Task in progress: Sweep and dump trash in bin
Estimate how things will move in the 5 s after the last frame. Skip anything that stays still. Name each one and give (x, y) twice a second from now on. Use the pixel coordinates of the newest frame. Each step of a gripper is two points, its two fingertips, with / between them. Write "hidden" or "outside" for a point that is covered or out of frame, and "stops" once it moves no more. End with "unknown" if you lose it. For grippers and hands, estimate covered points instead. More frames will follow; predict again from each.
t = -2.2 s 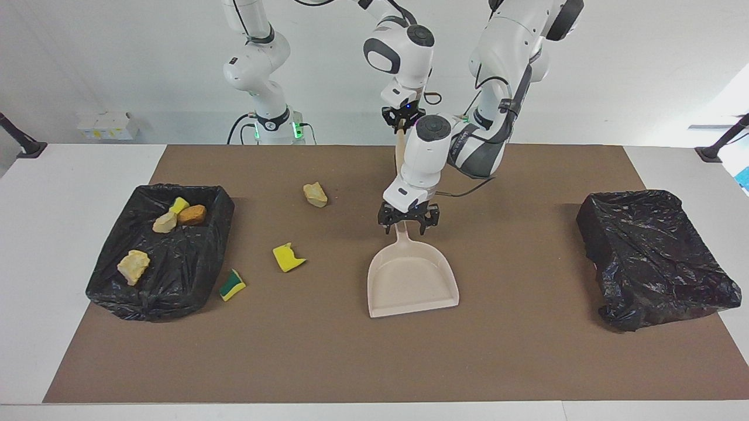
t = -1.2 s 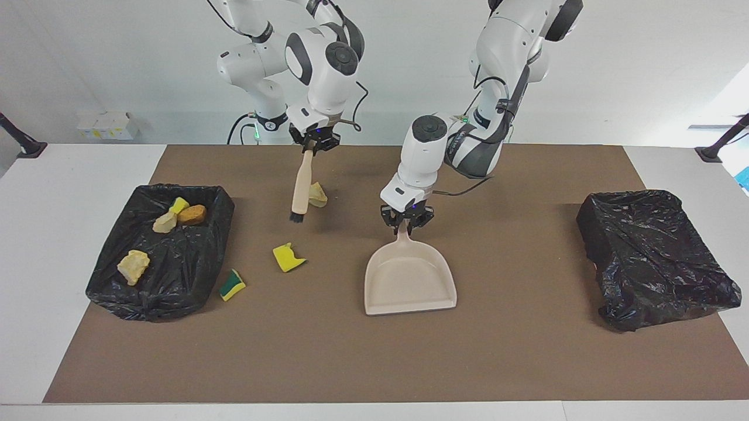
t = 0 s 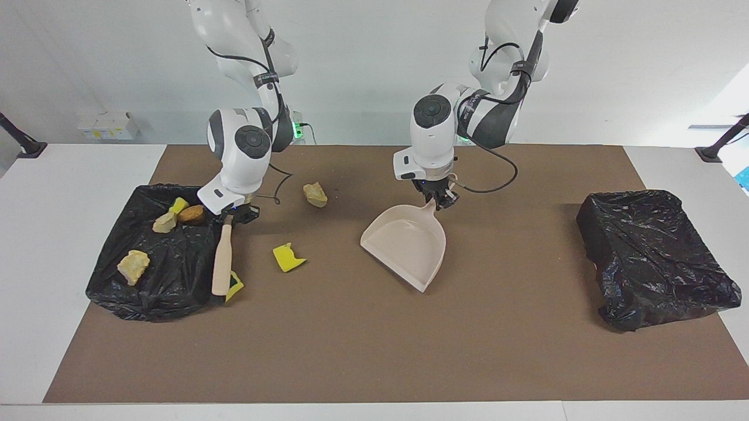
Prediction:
beige dustpan: (406, 242) (405, 230) (404, 229) (403, 228) (403, 228) (404, 226) (405, 225) (405, 225) (406, 223) (406, 219) (406, 213)
beige hand brush: (222, 260) (257, 259) (279, 246) (278, 249) (300, 253) (345, 237) (372, 221) (350, 209) (313, 195) (299, 173) (310, 172)
yellow sponge piece: (287, 257) (288, 257) (310, 248) (317, 246) (323, 246) (362, 233) (386, 224) (390, 222) (390, 221) (390, 217) (390, 210)
green and yellow sponge piece: (232, 285) (261, 283) (294, 279) (305, 278) (314, 278) (359, 258) (382, 249) (391, 247) (394, 246) (391, 241) (390, 235)
robot's right gripper: (222, 226)/(232, 227) (256, 223)/(266, 224) (288, 205)/(297, 205) (259, 216)/(268, 215) (290, 221)/(299, 220) (334, 207)/(343, 204) (361, 188)/(369, 185) (342, 173)/(351, 171) (316, 159)/(325, 160) (309, 138)/(317, 140) (319, 141)/(327, 143)

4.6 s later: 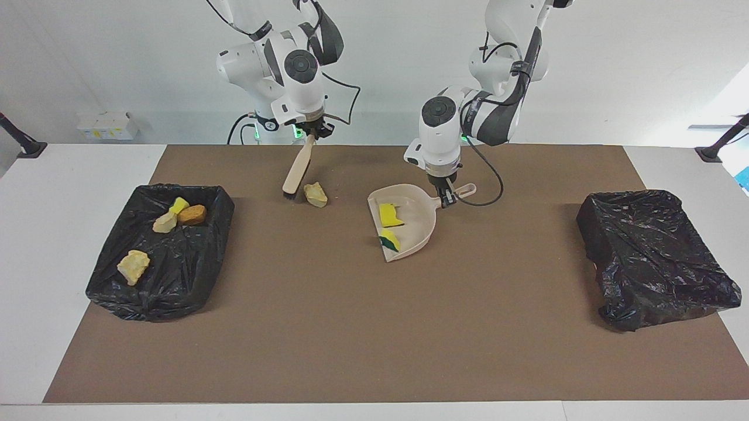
beige dustpan: (406, 218) (406, 212) (406, 212) (406, 212) (414, 212) (424, 218) stops
beige hand brush: (298, 167) (313, 174) (348, 194) (389, 194) (370, 179) (349, 171) (351, 173) (362, 188) (376, 206) (395, 220) (381, 203)
yellow sponge piece: (390, 215) (390, 209) (393, 208) (420, 209) (423, 208) (437, 213) stops
green and yellow sponge piece: (390, 240) (390, 233) (390, 233) (394, 234) (394, 236) (399, 243) (403, 244) (402, 242) (402, 241) (410, 238) (403, 235)
bread chunk: (315, 194) (325, 201) (366, 215) (411, 221) (413, 221) (426, 228) stops
robot's left gripper: (442, 199)/(445, 207) (441, 193)/(444, 202) (442, 194)/(445, 202) (442, 194)/(446, 202) (448, 196)/(451, 205) (466, 204)/(469, 212) stops
robot's right gripper: (310, 135)/(317, 138) (323, 145)/(330, 147) (352, 166)/(360, 166) (380, 165)/(388, 163) (355, 146)/(363, 144) (332, 136)/(340, 135) (334, 141)/(342, 139) (354, 152)/(362, 151) (363, 180)/(371, 179) (386, 189)/(394, 188) (370, 169)/(378, 167)

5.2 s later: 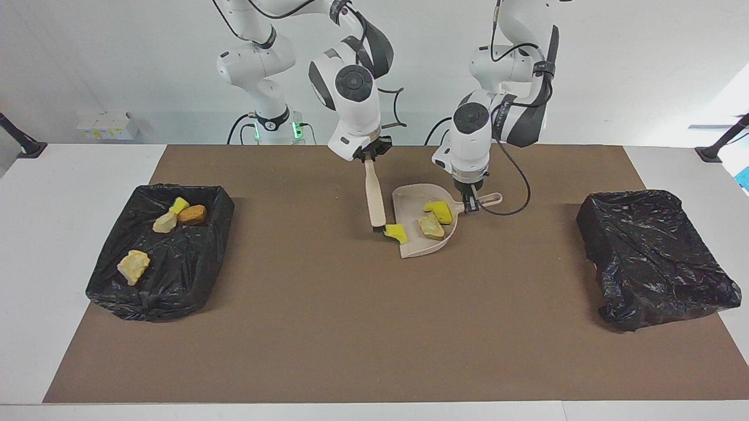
beige dustpan: (427, 216) (429, 217) (429, 218) (429, 218) (430, 218) (439, 219) (447, 219) (454, 219) (458, 224) stops
beige hand brush: (374, 195) (369, 195) (363, 199) (371, 204) (401, 199) (386, 196) (378, 194) (377, 196) (380, 203) (410, 195) (432, 184)
yellow sponge piece: (439, 212) (440, 212) (441, 213) (440, 213) (441, 213) (450, 214) (458, 213) (466, 212) (470, 217) stops
green and yellow sponge piece: (396, 233) (391, 229) (388, 227) (393, 220) (417, 208) (407, 215) (401, 221) (404, 225) (407, 230) (433, 233) (468, 235)
bread chunk: (431, 226) (432, 226) (433, 227) (432, 227) (433, 227) (442, 228) (450, 228) (459, 227) (463, 232) stops
robot's left gripper: (466, 204)/(468, 213) (468, 205)/(471, 213) (467, 205)/(470, 214) (467, 205)/(469, 214) (466, 205)/(469, 214) (468, 206)/(470, 215) (493, 206)/(495, 215) (495, 204)/(498, 213) (500, 209)/(503, 218) stops
robot's right gripper: (364, 161)/(372, 159) (358, 156)/(366, 155) (352, 169)/(360, 168) (354, 177)/(362, 176) (395, 169)/(403, 168) (384, 166)/(392, 165) (370, 161)/(378, 161) (370, 166)/(378, 165) (372, 175)/(380, 175) (403, 168)/(411, 167) (436, 150)/(445, 150)

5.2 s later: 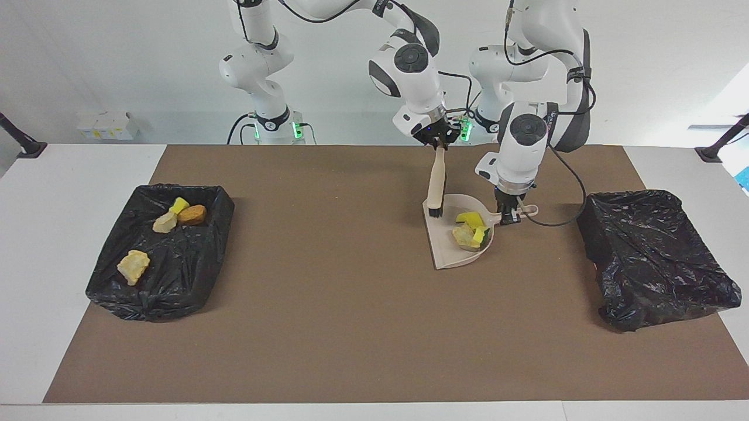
beige dustpan: (460, 228) (480, 231) (535, 224) (604, 217) (656, 214) (689, 222) (709, 219) (724, 209) (726, 207) (726, 208) (691, 211)
beige hand brush: (437, 181) (410, 175) (401, 174) (397, 173) stops
yellow sponge piece: (470, 220) (491, 222) (545, 214) (611, 205) (664, 200) (693, 206) (689, 210) (697, 205) (691, 212) (673, 236) (672, 237)
green and yellow sponge piece: (479, 236) (505, 238) (567, 228) (642, 216) (699, 210) (728, 220) (681, 243) (682, 262) stops
bread chunk: (465, 236) (485, 238) (542, 232) (612, 224) (668, 219) (694, 228) (642, 249) (632, 251) stops
robot's left gripper: (501, 215)/(504, 224) (521, 217)/(524, 226) (578, 209)/(582, 218) (655, 194)/(663, 203) (708, 189)/(718, 197) (748, 190)/outside outside outside outside outside (747, 161)/outside
robot's right gripper: (438, 148)/(446, 148) (408, 143)/(416, 144) (394, 149)/(401, 149) (387, 148)/(409, 148) (368, 145)/(399, 146) (324, 148)/(360, 145) (260, 162)/(298, 154) (194, 166)/(235, 161) (151, 167)/(192, 167) (164, 157)/(205, 159) (167, 150)/(207, 152)

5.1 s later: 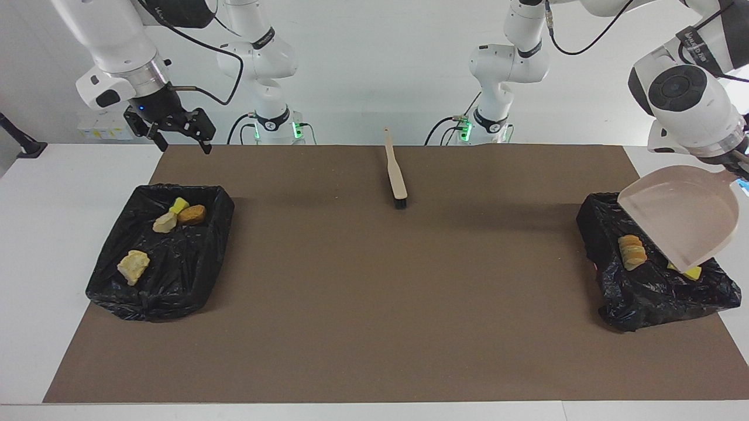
beige dustpan: (685, 212) (601, 238) (531, 262) (478, 279) (440, 281) (424, 284) (412, 287) stops
robot's left gripper: (731, 166)/(744, 175) (638, 196)/(650, 204) (549, 216)/(561, 221) (478, 234)/(490, 236) (432, 235)/(443, 236) (413, 240)/(424, 240) (401, 244)/(412, 244) (396, 244)/(416, 244) (411, 238)/(445, 236) (493, 203)/(531, 203) (552, 164)/(593, 166)

